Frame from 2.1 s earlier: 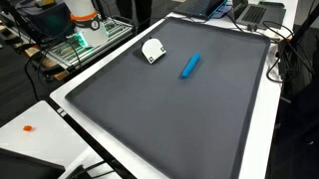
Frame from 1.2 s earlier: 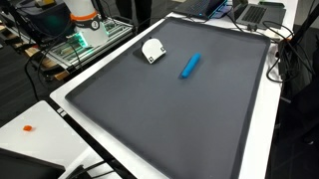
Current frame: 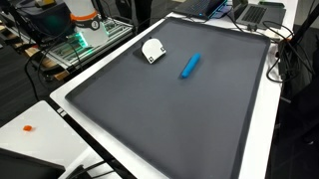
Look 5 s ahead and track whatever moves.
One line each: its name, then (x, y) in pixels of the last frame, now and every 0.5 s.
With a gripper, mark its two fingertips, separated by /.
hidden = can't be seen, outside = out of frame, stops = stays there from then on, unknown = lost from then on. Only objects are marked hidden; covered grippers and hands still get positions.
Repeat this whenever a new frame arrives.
white dough scraper: (154, 50) (154, 50) (154, 50) (154, 50) (154, 50) (154, 50) (154, 50) (154, 50) (156, 49) (159, 42) (161, 35)
gripper: (129, 7)/(150, 1) (129, 6)/outside (137, 14)/(157, 11) (142, 25)/(160, 24) (146, 35)/(163, 36) (147, 42)/(163, 44) (148, 45)/(164, 47) (152, 48)/(163, 49) (157, 51)/(159, 51) (159, 51)/(159, 51) (161, 43)/(162, 43)

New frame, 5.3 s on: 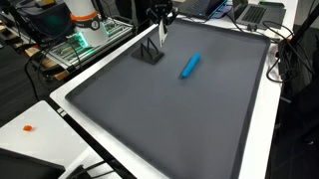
white dough scraper: (162, 32) (173, 28) (184, 24) (193, 21) (195, 23) (196, 24) (197, 30) (198, 37) (200, 42) (201, 47) (201, 51)
gripper: (164, 33)/(165, 33) (174, 19)/(175, 18) (184, 20)/(185, 19) (191, 25)/(191, 24) (193, 26)/(193, 26) (193, 26)/(193, 26) (193, 33)/(193, 33) (196, 41)/(196, 41) (198, 48)/(198, 48) (199, 52)/(199, 52) (198, 53)/(198, 53)

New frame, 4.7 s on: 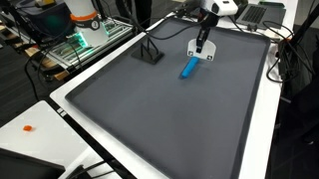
white dough scraper: (201, 50) (200, 52) (198, 54) (197, 54) (195, 51) (194, 48) (196, 43) (197, 44) (197, 45) (198, 49) (197, 52)
gripper: (199, 52)/(199, 52) (197, 54)/(198, 53) (196, 55)/(196, 55) (195, 56)/(195, 55) (192, 53)/(193, 52) (190, 49)/(190, 49) (192, 45)/(192, 45) (196, 42)/(196, 41) (194, 46)/(195, 45) (195, 51)/(195, 50) (194, 56)/(194, 55)

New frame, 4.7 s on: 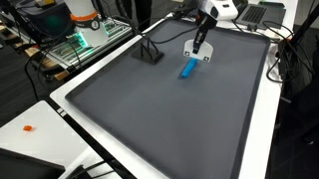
white dough scraper: (198, 51) (197, 54) (196, 55) (195, 56) (195, 56) (196, 54) (199, 51) (198, 51) (195, 55) (193, 57) (192, 59)
gripper: (195, 53)/(195, 53) (194, 56)/(194, 56) (193, 58)/(193, 57) (192, 59)/(192, 58) (193, 57)/(193, 56) (193, 57)/(193, 56) (196, 53)/(196, 52) (195, 54)/(195, 53) (192, 57)/(192, 57) (190, 60)/(190, 59) (188, 62)/(188, 61)

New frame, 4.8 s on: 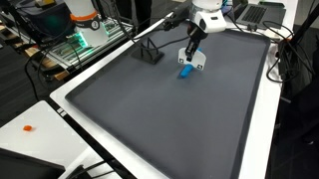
white dough scraper: (192, 59) (192, 59) (192, 59) (192, 59) (192, 57) (193, 56) (193, 55) (194, 54) (195, 51) (194, 53) (191, 58)
gripper: (189, 61)/(189, 60) (188, 61)/(188, 61) (189, 60)/(189, 60) (189, 60)/(189, 60) (189, 60)/(189, 59) (189, 58)/(189, 57) (189, 58)/(190, 58) (191, 56)/(191, 56) (193, 52)/(193, 52) (190, 56)/(191, 55) (187, 61)/(187, 61)

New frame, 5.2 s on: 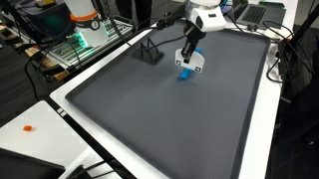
white dough scraper: (189, 60) (189, 63) (188, 65) (188, 65) (190, 62) (192, 59) (193, 56) (188, 51) (179, 46) (170, 40) (164, 42)
gripper: (186, 63)/(186, 63) (185, 66)/(186, 65) (185, 67)/(185, 67) (185, 67)/(185, 67) (187, 64)/(187, 64) (187, 64)/(187, 63) (189, 60)/(190, 60) (188, 48)/(189, 48) (180, 39)/(181, 38) (168, 38)/(169, 38) (163, 39)/(164, 39)

